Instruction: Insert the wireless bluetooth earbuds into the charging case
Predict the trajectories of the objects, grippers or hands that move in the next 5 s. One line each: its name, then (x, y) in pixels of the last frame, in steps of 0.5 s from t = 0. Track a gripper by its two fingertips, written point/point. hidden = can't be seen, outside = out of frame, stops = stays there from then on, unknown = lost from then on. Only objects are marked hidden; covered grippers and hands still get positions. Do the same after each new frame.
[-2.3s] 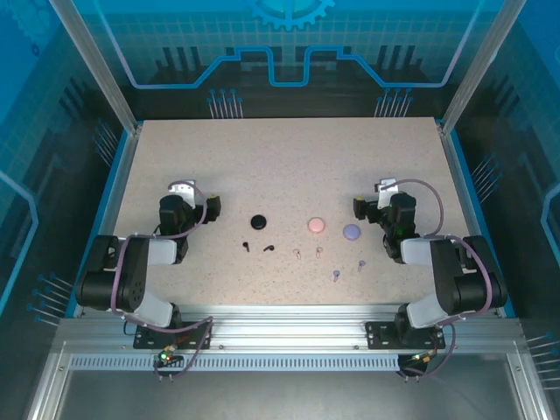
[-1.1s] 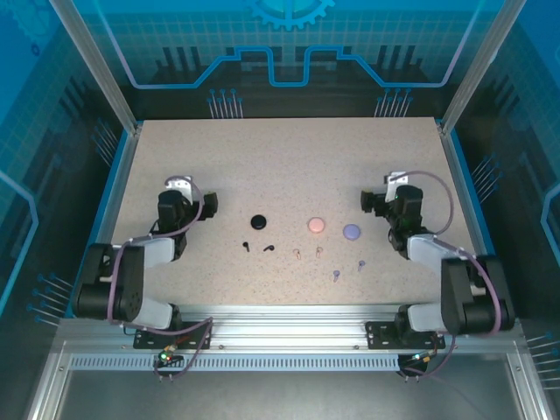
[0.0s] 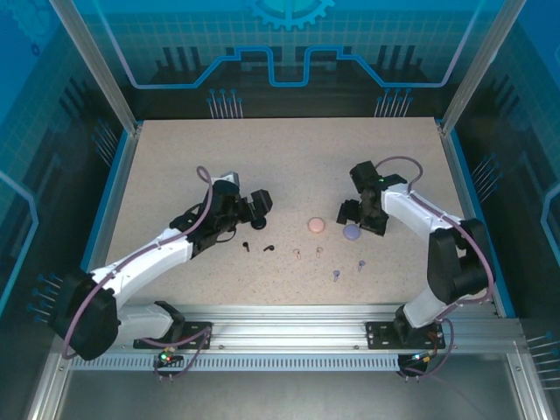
purple charging case: (352, 232) (352, 232) (352, 232) (352, 232) (352, 232) (352, 227) (346, 214) (339, 198) (335, 195) stops
robot's left gripper: (239, 207)/(265, 198) (251, 209)/(277, 200) (254, 208)/(280, 199) (255, 208)/(281, 199) (257, 209)/(283, 201) (264, 203)/(288, 196) (283, 198)/(304, 195) (310, 203)/(326, 202) (324, 198)/(333, 197) (328, 197)/(334, 196) (330, 193)/(334, 193)
robot's right gripper: (345, 222)/(370, 230) (344, 230)/(366, 238) (344, 231)/(364, 239) (343, 232)/(362, 239) (344, 232)/(358, 237) (345, 229)/(358, 234) (337, 205)/(350, 212) (331, 188)/(340, 200) (328, 188)/(336, 201) stops

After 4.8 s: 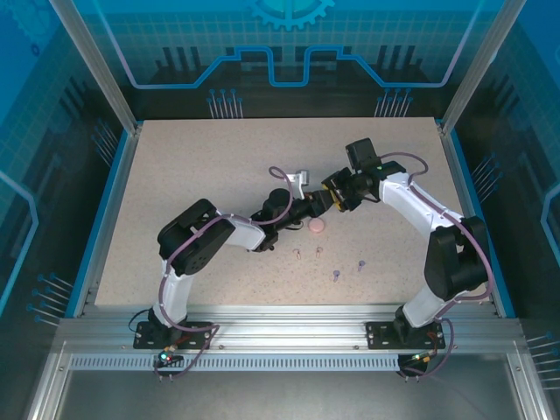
purple charging case: (333, 195) (333, 194) (330, 191) (321, 190) (318, 197) (318, 194) (318, 191) (319, 190) (319, 190) (320, 188) (321, 179)
robot's left gripper: (329, 194)/(334, 194) (330, 192)/(333, 192) (328, 197)/(331, 197) (316, 189)/(319, 190) (316, 198)/(318, 198) (315, 195)/(317, 196) (316, 191)/(318, 192) (317, 191)/(319, 192) (318, 190)/(319, 191) stops
robot's right gripper: (326, 188)/(334, 201) (325, 185)/(334, 200) (344, 165)/(357, 189) (342, 193)/(358, 203) (322, 195)/(337, 197) (329, 195)/(344, 198) (334, 193)/(345, 195) (328, 193)/(336, 194) (324, 195)/(330, 195) (323, 190)/(326, 190) (326, 185)/(326, 185)

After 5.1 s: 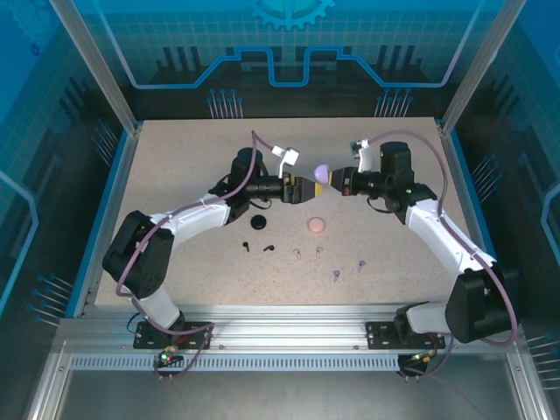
purple charging case: (321, 177) (317, 180) (313, 184) (310, 186) (310, 186) (311, 185) (311, 185) (310, 186) (300, 184) (284, 171) (275, 151)
robot's left gripper: (311, 185)/(321, 188) (295, 167)/(308, 178) (298, 187)/(306, 194) (304, 187)/(309, 192) (306, 186)/(310, 190) (306, 187)/(311, 190) (309, 187)/(311, 189) (308, 191)/(310, 193) (301, 193)/(303, 195) (285, 172)/(289, 174) (277, 152)/(283, 155)
robot's right gripper: (328, 177)/(328, 177) (329, 178)/(329, 178) (323, 180)/(323, 180) (317, 184)/(317, 184) (316, 182)/(316, 182) (316, 181)/(316, 181) (316, 181)/(316, 181) (315, 178)/(321, 173) (334, 180)/(348, 175) (336, 250)/(352, 252) (334, 271)/(348, 273)

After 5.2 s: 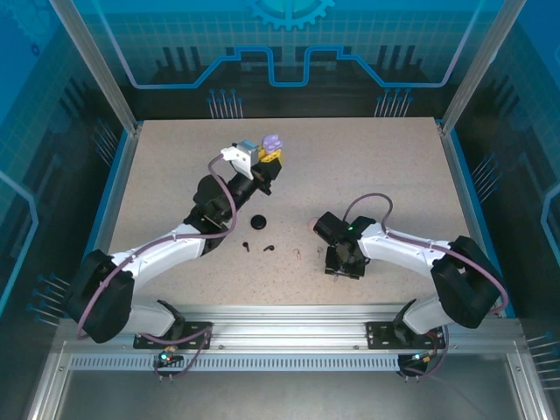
purple charging case: (272, 144) (271, 143) (271, 143) (272, 144) (275, 149) (287, 161) (307, 169) (315, 173) stops
purple earbud: (336, 275) (336, 275) (336, 275) (336, 275) (338, 276) hidden (318, 168) (317, 169) stops
robot's left gripper: (273, 148)/(279, 150) (272, 146)/(277, 149) (272, 147)/(277, 150) (273, 148)/(278, 151) (277, 152)/(282, 156) (287, 163)/(292, 167) (312, 177)/(316, 183) (318, 173)/(322, 179) stops
robot's right gripper: (333, 271)/(347, 274) (331, 270)/(342, 273) (330, 272)/(340, 274) (332, 272)/(339, 274) (337, 272)/(340, 272) (341, 213)/(344, 214) (331, 166)/(333, 165) (323, 165)/(325, 164) stops

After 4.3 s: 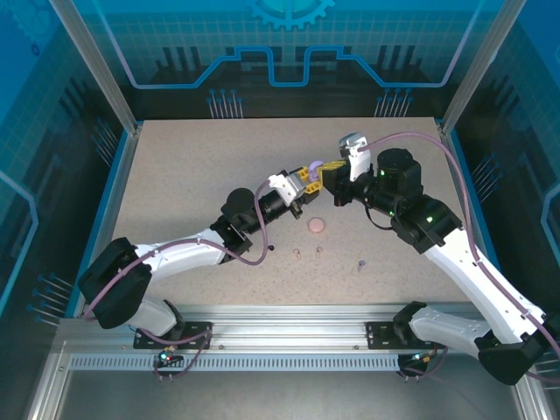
robot's right gripper: (322, 169)/(324, 168) (322, 169)/(323, 168) (321, 166)/(322, 165) (320, 170)/(321, 169) (321, 172)/(321, 172) (318, 175)/(318, 175) (326, 167)/(344, 158) (357, 204)/(376, 211) (362, 249)/(377, 259) (356, 258)/(369, 265) (356, 260)/(367, 265)

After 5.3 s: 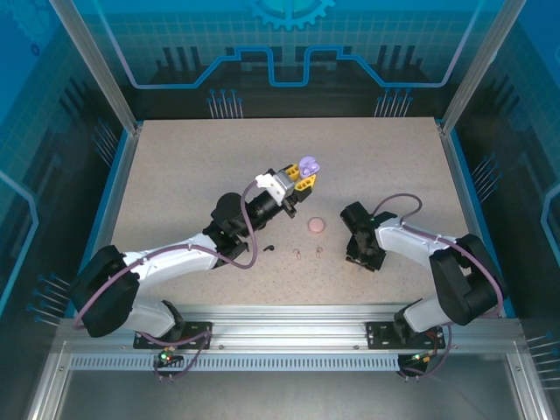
robot's right gripper: (356, 260)/(365, 264) (356, 260)/(362, 263) (351, 259)/(362, 264) (348, 261)/(358, 266) (349, 266)/(358, 269) (349, 264)/(359, 268) (353, 260)/(365, 266) (352, 261)/(360, 266) (354, 262)/(359, 264) (357, 254)/(359, 255) (363, 174)/(366, 175)

